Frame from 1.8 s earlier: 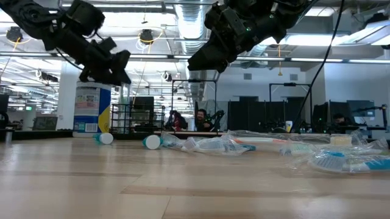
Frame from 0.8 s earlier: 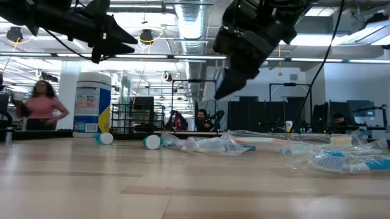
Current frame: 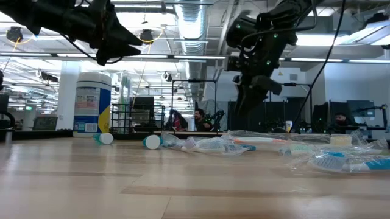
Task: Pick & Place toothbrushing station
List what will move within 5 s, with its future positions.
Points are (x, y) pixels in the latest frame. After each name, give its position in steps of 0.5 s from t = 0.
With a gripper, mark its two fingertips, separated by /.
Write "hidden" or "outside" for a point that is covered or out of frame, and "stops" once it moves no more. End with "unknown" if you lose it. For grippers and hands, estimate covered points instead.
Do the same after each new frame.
robot's right gripper: (239, 117)/(236, 115) (240, 126)/(236, 123) (240, 135)/(236, 131) (244, 145)/(239, 141) (234, 140)/(230, 136) (234, 140)/(229, 136) (231, 139)/(226, 136) (231, 141)/(226, 138) (230, 141)/(226, 138) (230, 141)/(226, 138) (231, 149)/(228, 147)

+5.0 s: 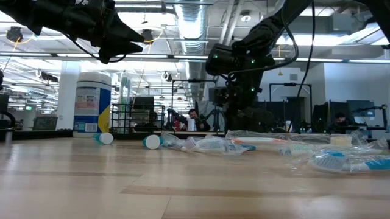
wrapped purple toothbrush: (227, 139) (222, 138) (214, 122) (210, 63) (204, 40) (203, 35) (202, 29) (201, 25) stops
robot's left gripper: (143, 49)/(144, 41) (143, 49)/(144, 40) (143, 48)/(144, 40) (143, 48)/(144, 39) (144, 41)/(144, 32) (144, 37)/(144, 28) (160, 16)/(159, 5) (178, 9)/outside (183, 6)/outside (198, 7)/outside (197, 1)/outside
robot's right gripper: (231, 149)/(228, 147) (223, 140)/(223, 140) (212, 119)/(212, 119) (203, 58)/(203, 58) (201, 39)/(201, 39) (210, 17)/(210, 17) (196, 13)/(196, 14) stops

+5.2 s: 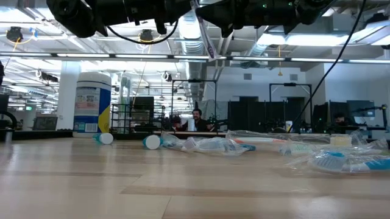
wrapped purple toothbrush: (201, 25) (202, 26) (184, 26) (155, 38) (138, 50) (124, 59) (117, 64) (118, 71) (123, 78) (129, 82) (127, 85)
robot's left gripper: (198, 0)/outside outside outside (159, 23)/(159, 22) (143, 35)/(144, 35) (128, 42)/(129, 42) (125, 49)/(126, 49) (123, 57)/(124, 57) (128, 66)/(128, 66) (133, 70)/(134, 70) (131, 74)/(132, 74)
robot's right gripper: (196, 12)/(196, 12) (197, 11)/(196, 15) (199, 19)/(197, 27) (200, 23)/(198, 32) (201, 26)/(198, 33) (201, 26)/(198, 34) (202, 30)/(199, 37) (202, 31)/(200, 38) (202, 32)/(200, 38) (205, 39)/(202, 45) (205, 41)/(203, 46)

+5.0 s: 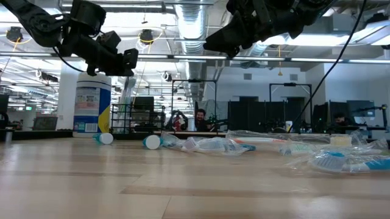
wrapped purple toothbrush: (127, 85) (122, 93) (118, 101) (119, 102) stops
robot's left gripper: (131, 74)/(132, 74) (123, 84)/(123, 83) (121, 86)/(123, 86) (121, 86)/(126, 85) (118, 75)/(126, 73) (126, 58)/(131, 54) (139, 40)/(140, 35) (144, 47)/(143, 44) (163, 83)/(159, 84) (160, 110)/(149, 114) (157, 122)/(146, 127)
robot's right gripper: (205, 41)/(203, 46) (205, 40)/(203, 46) (205, 40)/(203, 45) (205, 40)/(203, 45) (205, 40)/(203, 45) (211, 49)/(208, 54) (203, 69)/(199, 72) (200, 73)/(197, 77) (224, 77)/(222, 80) (228, 83)/(226, 86) (230, 84)/(228, 87)

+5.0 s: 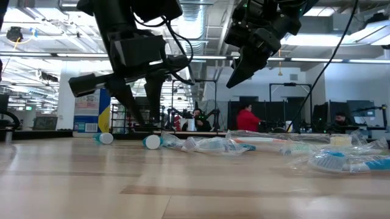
small teal mouthwash bottle: (152, 142) (152, 142) (152, 142) (152, 142) (152, 142) (152, 142) (150, 141) (150, 141) (144, 141) (113, 140) (13, 140)
robot's left gripper: (157, 122)/(146, 127) (160, 122)/(148, 126) (156, 131)/(144, 135) (162, 133)/(150, 136) (163, 133)/(151, 137) (169, 131)/(152, 137) (160, 142)/(145, 147) (160, 142)/(147, 146) (158, 147)/(147, 151) (160, 146)/(155, 148) (161, 133)/(159, 134)

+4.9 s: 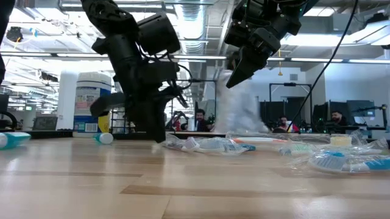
small teal mouthwash bottle: (13, 140) (13, 141) (13, 141) (13, 141) (13, 141) (13, 141) (12, 141) (11, 141) (9, 141) (6, 140) (2, 139)
robot's left gripper: (163, 140)/(161, 141) (130, 92)/(129, 92) (69, 94)/(69, 94) (16, 121)/(16, 121) outside (12, 119)/outside (20, 124)/outside (22, 134)/outside (11, 145)/outside (3, 153)/outside (2, 156)/outside
robot's right gripper: (230, 84)/(227, 87) (231, 84)/(228, 87) (230, 81)/(227, 84) (226, 78)/(223, 82) (222, 75)/(220, 79) stops

